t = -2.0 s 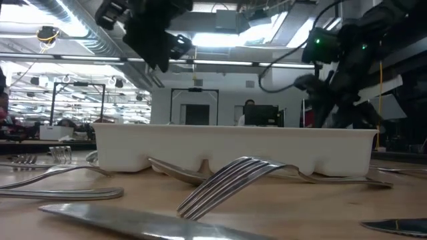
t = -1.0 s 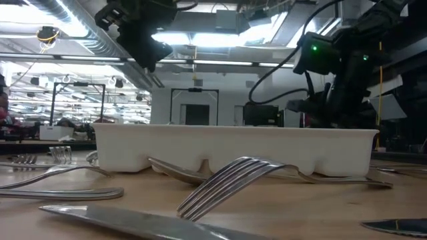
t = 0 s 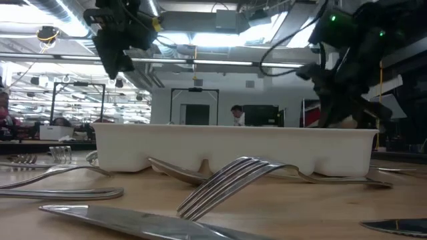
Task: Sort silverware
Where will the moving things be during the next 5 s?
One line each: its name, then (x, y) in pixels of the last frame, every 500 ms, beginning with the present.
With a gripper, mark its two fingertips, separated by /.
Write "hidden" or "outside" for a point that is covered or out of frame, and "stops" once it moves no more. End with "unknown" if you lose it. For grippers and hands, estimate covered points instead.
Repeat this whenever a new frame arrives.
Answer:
silver spoon: (339, 125) (285, 91) (271, 117) (274, 129) hidden hidden hidden hidden hidden hidden hidden
silver fork: (62, 156) (62, 156) (62, 156) (62, 156) (62, 156) (62, 156) (63, 156) (64, 156) (59, 152) (59, 123) (162, 71)
robot's left gripper: (112, 79)/(108, 74) (110, 80)/(108, 75) (110, 80)/(108, 75) (107, 79)/(106, 74) (79, 84)/(73, 77) (73, 126)/(64, 122) (63, 148)/(52, 147) (63, 160)/(52, 159) (55, 156)/(54, 156) (49, 123)/(49, 123) (181, 64)/(181, 64)
robot's right gripper: (319, 131)/(320, 132) (274, 94)/(275, 94) (262, 127)/(263, 128) (264, 134)/(266, 137) (258, 127)/(266, 138) (244, 93)/(250, 104) (249, 43)/(252, 55) (261, 7)/(262, 19) outside/(282, 6) (308, 27)/(311, 37) (335, 75)/(342, 82)

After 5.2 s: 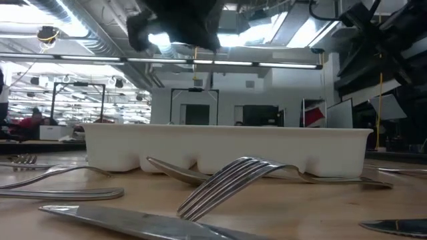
silver fork: (213, 45) (222, 120) hidden hidden hidden hidden hidden hidden hidden hidden hidden
silver fork: (399, 169) (399, 169) (399, 169) (399, 169) (399, 169) (399, 169) (399, 169) (356, 116) (275, 45) (228, 59) (218, 61)
robot's left gripper: (219, 49)/(218, 50) (231, 130)/(230, 130) (228, 141)/(225, 143) (232, 129)/(223, 134) (222, 99)/(216, 103) (194, 68)/(189, 70) (114, 70)/(108, 68) (47, 95)/(37, 91) (27, 136)/(14, 135) (28, 145)/(16, 144) (27, 149)/(13, 148)
robot's right gripper: (338, 76)/(345, 84) (346, 76)/(355, 84) (376, 104)/(391, 110) (384, 124)/(399, 128) (410, 150)/(426, 152) (416, 173)/outside (426, 177)/outside (365, 118)/(366, 119) (256, 57)/(257, 58) (214, 73)/(214, 74) (210, 68)/(210, 70)

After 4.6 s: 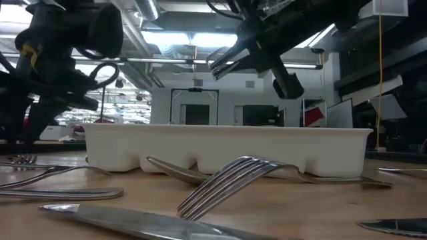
silver fork: (220, 63) (218, 60) (221, 72) (225, 85) (228, 97) (228, 115) hidden hidden hidden hidden hidden
silver fork: (21, 161) (21, 161) (25, 151) (28, 142) (32, 132) (71, 87) (151, 54) (208, 48) hidden hidden hidden
robot's left gripper: (25, 147)/(12, 147) (28, 149)/(14, 148) (19, 164)/(5, 164) (17, 165)/(14, 164) (30, 135)/(30, 135) (54, 95)/(54, 95) (172, 49)/(172, 49) (218, 102)/(218, 102) (219, 141)/(218, 142) (226, 132)/(218, 141) (224, 73)/(219, 79)
robot's right gripper: (212, 73)/(213, 75) (209, 68)/(210, 70) (209, 66)/(210, 68) (211, 70)/(211, 71) (223, 94)/(224, 95) (222, 122)/(227, 126) (224, 108)/(235, 119) (250, 37)/(258, 51) (347, 63)/(364, 72) (408, 97)/outside (425, 151)/outside

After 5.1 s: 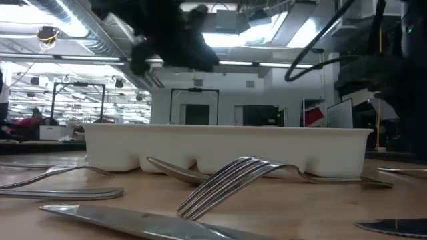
silver spoon: (415, 171) (414, 171) (396, 155) (328, 75) (278, 99) hidden hidden hidden hidden hidden hidden
silver table knife: (397, 227) (394, 228) (391, 227) (390, 221) (386, 219) stops
silver spoon: (94, 159) (94, 159) (94, 159) (94, 159) (94, 159) (94, 159) (94, 159) (94, 159) (93, 159) (92, 159) (94, 128)
robot's left gripper: (218, 62)/(213, 67) (159, 54)/(156, 51) (88, 90)/(93, 86) (72, 115)/(79, 112) (87, 111)/(94, 106) (87, 111)/(94, 106) (87, 111)/(94, 106) (87, 111)/(96, 107) (104, 139)/(114, 135) (99, 164)/(110, 162) (98, 169)/(99, 169)
robot's right gripper: (425, 157)/outside outside outside (316, 74)/(318, 75) (253, 94)/(254, 95) (252, 139)/(254, 140) (251, 151)/(261, 155) (258, 112)/(269, 119) (266, 67)/(275, 74) (295, 53)/(302, 59) (306, 58)/(312, 62)

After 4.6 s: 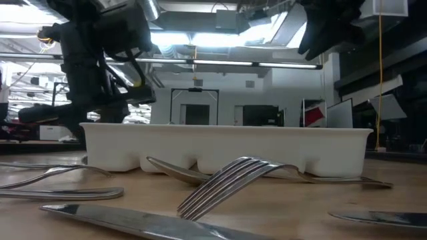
silver spoon: (92, 159) (95, 120) (97, 81) (207, 44) (266, 99) hidden hidden hidden hidden hidden hidden
robot's left gripper: (99, 168)/(111, 166) (97, 167)/(99, 166) (119, 90)/(120, 90) (214, 49)/(214, 49) (263, 99)/(264, 98) (265, 121)/(266, 119) (257, 133)/(264, 123) (270, 81)/(274, 71) (233, 3)/outside (137, 18)/(137, 4) (96, 27)/(95, 14)
robot's right gripper: (300, 54)/(306, 59) (307, 58)/(312, 62) (313, 57)/(319, 63) (309, 58)/(316, 63) (312, 58)/(317, 63) (316, 59)/(320, 64) (319, 59)/(322, 64) (335, 54)/(338, 62) outside/(310, 11) (300, 79)/(283, 92) (307, 163)/(285, 162)

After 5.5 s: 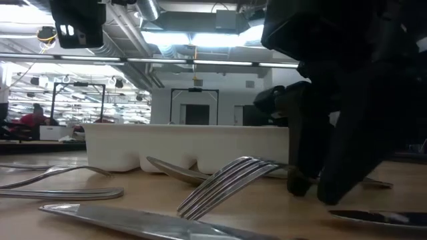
silver fork: (274, 180) (259, 168) (249, 78) (229, 75) (227, 102) (221, 113) hidden hidden hidden hidden hidden
robot's left gripper: (96, 33)/(95, 20) (89, 41)/(88, 29) (94, 43)/(91, 32) (109, 49)/(107, 40) (120, 54)/(121, 46) (128, 56)/(131, 49) (129, 56)/(131, 49) (127, 58)/(129, 51) (114, 54)/(115, 46) outside outside
robot's right gripper: (317, 210)/(292, 202) (304, 183)/(297, 182) (300, 53)/(293, 55) (238, 77)/(235, 76) (234, 97)/(231, 97) (224, 114)/(221, 113) (224, 142)/(222, 142) (221, 147)/(211, 143) (234, 148)/(222, 145) (211, 100)/(200, 97) outside/(182, 8)

